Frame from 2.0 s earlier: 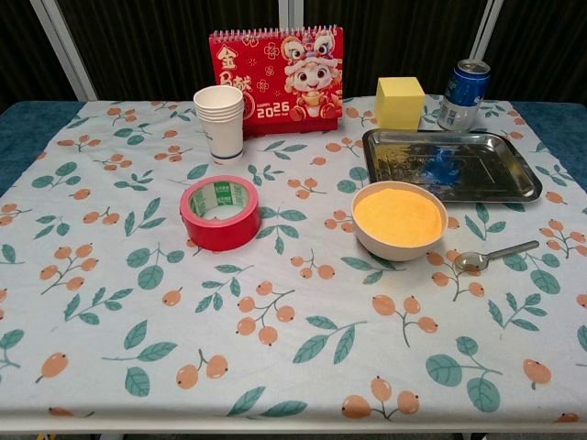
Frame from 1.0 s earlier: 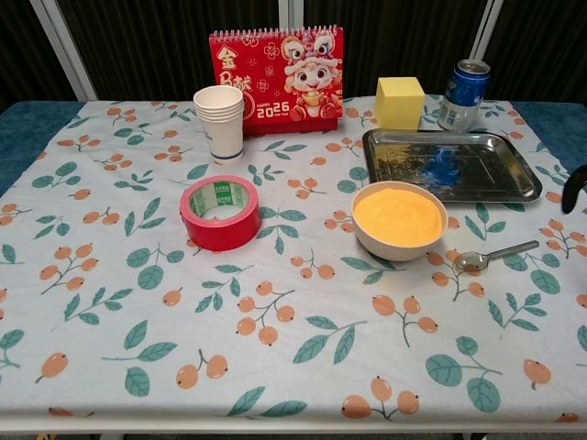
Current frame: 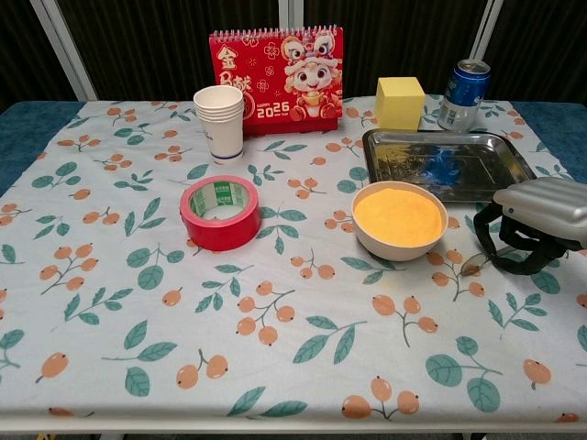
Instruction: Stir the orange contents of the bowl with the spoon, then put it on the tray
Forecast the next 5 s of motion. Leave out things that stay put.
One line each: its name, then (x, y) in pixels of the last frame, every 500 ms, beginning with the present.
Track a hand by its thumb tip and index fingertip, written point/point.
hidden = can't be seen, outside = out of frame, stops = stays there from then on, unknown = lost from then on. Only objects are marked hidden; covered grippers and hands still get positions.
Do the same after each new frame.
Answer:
metal spoon: (495, 255) (478, 193) (422, 196) (398, 204) (398, 204) (398, 204) (398, 205) (401, 202) (411, 184) (409, 177) (398, 189)
five-fingered robot hand: (495, 261)/(493, 254) (480, 200)/(474, 192) (426, 201)/(421, 194) (419, 198)/(396, 182) (430, 188)/(408, 169) (416, 200)/(401, 189) (414, 204)/(404, 195) (413, 199)/(407, 192) (422, 173)/(413, 169) (418, 163)/(408, 159) (407, 174)/(397, 171)

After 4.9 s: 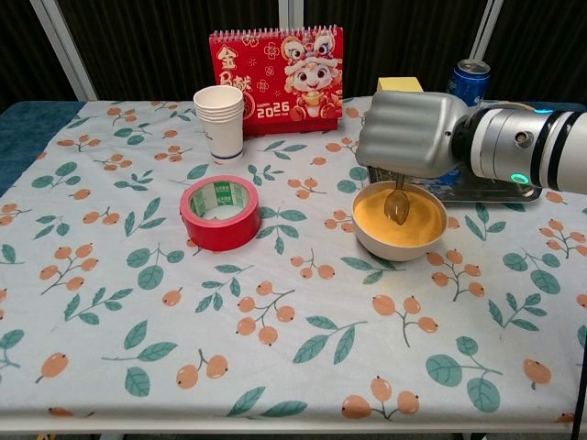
metal spoon: (399, 187) (396, 196) (398, 194) (395, 202) (411, 201) (411, 181) (407, 183) (395, 186) (396, 183) (394, 164) (401, 157)
five-fingered robot hand: (407, 171)/(397, 169) (406, 184)/(396, 179) (406, 182)/(396, 178) (403, 193)/(392, 188) (423, 192)/(413, 187) (427, 170)/(417, 164) (417, 169)/(406, 165) (403, 170)/(392, 168) (404, 169)/(393, 167) (402, 151)/(391, 148) (410, 146)/(398, 142)

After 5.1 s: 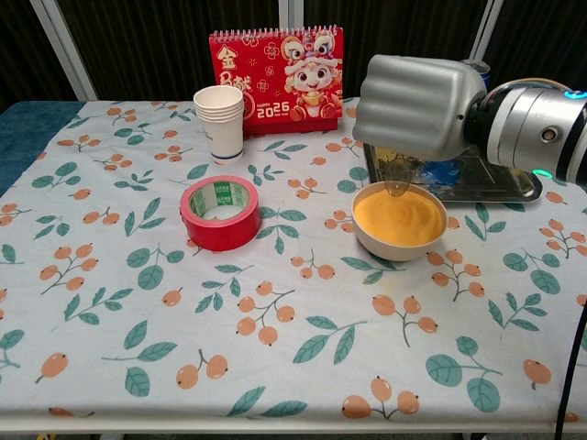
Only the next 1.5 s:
metal spoon: (403, 157) (439, 140) (451, 150) (438, 170)
five-fingered robot hand: (412, 146)/(401, 142) (456, 132)/(448, 125) (467, 148)/(461, 139) (460, 175)/(445, 152)

